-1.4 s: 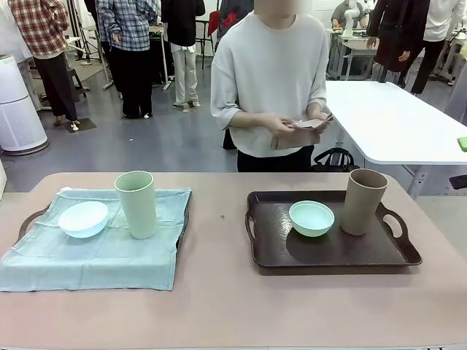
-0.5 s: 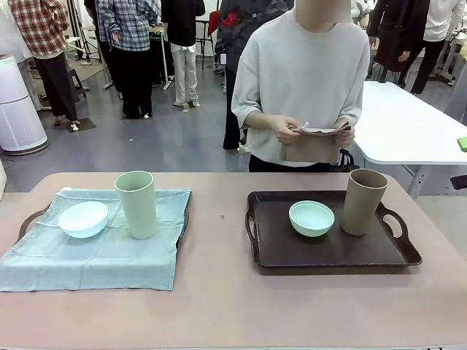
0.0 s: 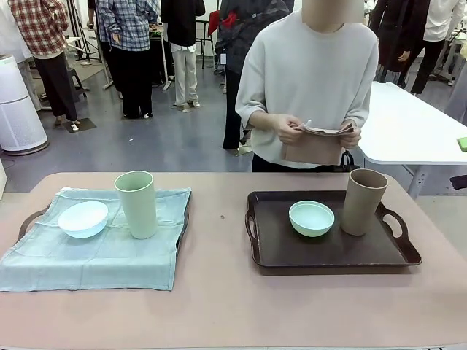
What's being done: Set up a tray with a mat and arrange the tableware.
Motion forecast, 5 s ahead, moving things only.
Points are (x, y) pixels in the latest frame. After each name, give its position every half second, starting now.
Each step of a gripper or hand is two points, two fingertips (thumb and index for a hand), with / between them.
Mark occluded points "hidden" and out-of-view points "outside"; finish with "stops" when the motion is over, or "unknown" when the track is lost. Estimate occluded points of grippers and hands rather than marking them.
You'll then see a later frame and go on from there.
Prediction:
beige cloth mat: (315, 146) (308, 143) (301, 141) (296, 138) (297, 138) (298, 139) (295, 137) (297, 138) stops
hand on the left: (301, 123)/(302, 132) (295, 118)/(296, 126) (289, 113)/(291, 120) (287, 107)/(290, 114) (292, 105)/(294, 112) (296, 105)/(297, 112) (298, 104)/(297, 110) (299, 104)/(298, 111) (300, 105)/(299, 111) (301, 103)/(303, 110) (301, 103)/(303, 110)
hand on the right: (344, 125)/(342, 135) (339, 126)/(335, 135) (334, 127)/(328, 135) (327, 128)/(324, 134) (314, 120)/(318, 124) (305, 105)/(305, 110) (308, 103)/(306, 109) (312, 105)/(308, 112) (315, 106)/(310, 114) (312, 108)/(310, 118) (308, 110)/(310, 121)
robot's left gripper: outside outside outside outside outside (11, 107)/outside (91, 150)/(65, 153) (158, 179)/(131, 181) (159, 178)/(133, 180) (160, 178)/(134, 180) (245, 196)/(220, 190)
robot's right gripper: (453, 183)/(459, 146) (453, 183)/(459, 146) (453, 183)/(459, 146) (453, 183)/(459, 146) outside outside outside outside outside outside (450, 178)/(450, 194)

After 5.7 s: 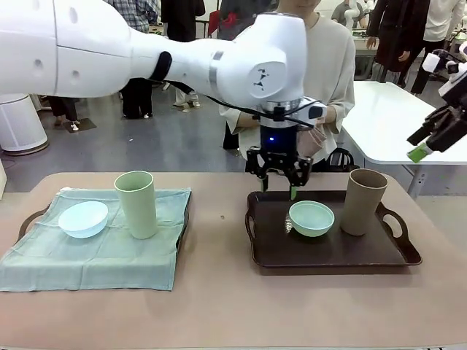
beige cloth mat: (301, 139) (304, 138) (304, 138) (317, 141) (308, 143) (302, 137) (299, 129) (299, 124) (301, 123) stops
hand on the left: (301, 105)/(303, 112) outside outside outside outside outside outside outside outside (306, 85)/(306, 91) outside
hand on the right: (311, 109)/(311, 121) (316, 111)/(314, 122) (320, 114)/(319, 124) (337, 128)/(340, 137) (325, 141)/(323, 151) (318, 124)/(316, 133) (314, 99)/(313, 107) (313, 89)/(313, 96) (313, 87)/(314, 94) (314, 85)/(315, 92) (313, 89)/(313, 96)
robot's left gripper: (288, 197)/(263, 190) (301, 199)/(275, 192) (301, 201)/(276, 193) (306, 198)/(280, 190) (308, 207)/(283, 199) (312, 206)/(287, 199) (309, 203)/(285, 197) (309, 202)/(284, 196) (298, 192)/(273, 188) (293, 198)/(268, 195) (291, 204)/(267, 202)
robot's right gripper: (410, 142)/(408, 156) (421, 147)/(429, 165) (414, 148)/(425, 168) (413, 171)/(434, 193) (399, 173)/(415, 187) (393, 182)/(409, 195) (383, 185)/(399, 200) (387, 184)/(402, 199) (373, 186)/(386, 200) (364, 190)/(376, 204) (355, 194)/(367, 208)

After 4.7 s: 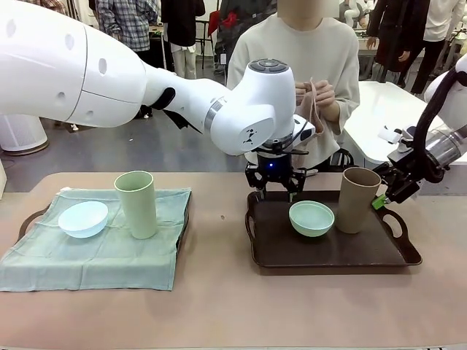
mint green bowl: (312, 219) (312, 219) (311, 219) (310, 220) (307, 219) (309, 212) (311, 194) (321, 157) (324, 150) stops
tall brown cup: (357, 200) (354, 199) (352, 198) (347, 198) (345, 198) (350, 194) (361, 181) (389, 139) (397, 127) stops
beige cloth mat: (304, 120) (301, 123) (302, 128) (307, 138) (303, 141) (304, 131) (305, 120) (304, 135) (324, 172) (335, 205) (337, 234)
hand on the left: (306, 85)/(306, 91) outside outside outside (256, 93)/(260, 99) (252, 74)/(257, 81) (250, 59)/(254, 66) (247, 104)/(255, 111) (254, 151)/(261, 161) (259, 190)/(260, 205) (261, 215)/(253, 235)
hand on the right: (314, 85)/(315, 91) (312, 91)/(311, 98) (311, 100)/(311, 107) (325, 105)/(324, 111) (351, 103)/(351, 110) (361, 82)/(358, 91) (372, 62)/(367, 72) (377, 94)/(373, 104) (407, 145)/(404, 159) (418, 183)/(422, 201) (409, 215)/(427, 235)
robot's left gripper: (290, 200)/(266, 197) (295, 205)/(271, 203) (303, 212)/(279, 211) (305, 216)/(283, 216) (293, 217)/(292, 217) (291, 217)/(289, 217) (288, 196)/(287, 196) (296, 154)/(295, 154) (299, 144)/(298, 144) stops
robot's right gripper: (360, 193)/(372, 206) (352, 196)/(365, 210) (346, 200)/(359, 215) (338, 202)/(351, 216) (336, 205)/(346, 217) (340, 211)/(342, 212) (350, 190)/(364, 204) (376, 148)/(393, 167) (383, 133)/(401, 154) (381, 136)/(399, 157) (381, 136)/(399, 157)

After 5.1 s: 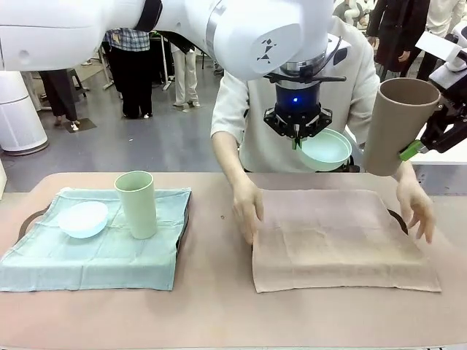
mint green bowl: (325, 149) (325, 149) (325, 149) (325, 149) (320, 161) (304, 194) (304, 196) (300, 202) (297, 210) stops
tall brown cup: (398, 125) (398, 125) (398, 125) (398, 125) (397, 136) (377, 176) (374, 182) (369, 193) (363, 203) (361, 207) (361, 208)
hand on the left: (261, 219)/(252, 241) (247, 190)/(242, 201) (243, 187)/(239, 195) (251, 177)/(245, 186) (244, 171)/(239, 179) (246, 171)/(240, 179) (243, 171)/(238, 179) (234, 171)/(230, 180) outside outside (233, 171)/(229, 180)
hand on the right: (407, 221)/(428, 241) (366, 185)/(377, 191) (366, 181)/(370, 186) (344, 174)/(348, 181) (327, 165)/(330, 175) (329, 170)/(333, 177) (324, 170)/(329, 177) (315, 170)/(320, 178) stops
robot's left gripper: (299, 147)/(297, 147) (299, 147)/(297, 147) (299, 147)/(297, 147) (299, 147)/(297, 147) (295, 159)/(293, 159) (283, 193)/(281, 193) (283, 196)/(281, 196) (280, 202)/(279, 202) (277, 210)/(276, 210) (291, 211)/(267, 211) (278, 208)/(256, 207)
robot's right gripper: (381, 136)/(399, 157) (381, 136)/(399, 157) (381, 136)/(399, 157) (381, 136)/(399, 157) (381, 145)/(398, 165) (365, 180)/(380, 200) (362, 187)/(375, 207) (359, 198)/(372, 217) (352, 207)/(365, 225) (354, 206)/(369, 227) (386, 200)/(396, 217)

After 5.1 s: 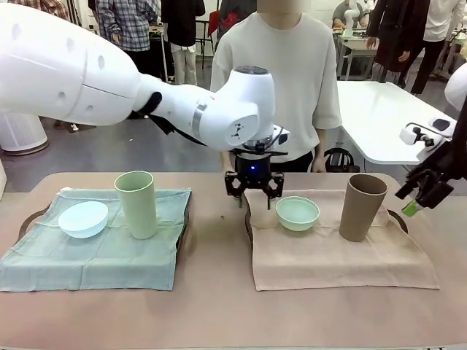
robot's left gripper: (271, 208)/(247, 207) (239, 179)/(201, 174) (212, 152)/(169, 147) (213, 154)/(170, 149) (213, 154)/(170, 148) (213, 154)/(170, 148) (169, 131)/(124, 130) (92, 139)/(48, 143) (28, 142)/outside (1, 149)/outside (4, 149)/outside
robot's right gripper: (396, 199)/(403, 215) (427, 184)/(418, 194) (430, 158)/(400, 169) (429, 157)/(399, 168) (429, 158)/(399, 168) (429, 158)/(399, 168) (450, 157)/(418, 164) outside/(451, 161) outside outside outside

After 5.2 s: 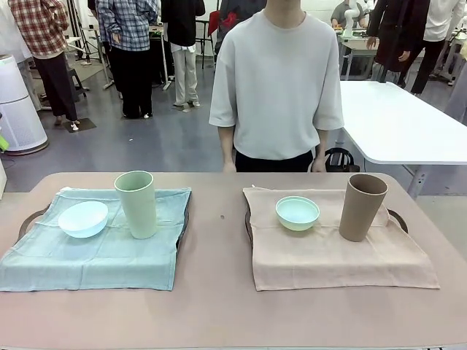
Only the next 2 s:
robot's left gripper: (4, 149)/outside outside outside outside outside

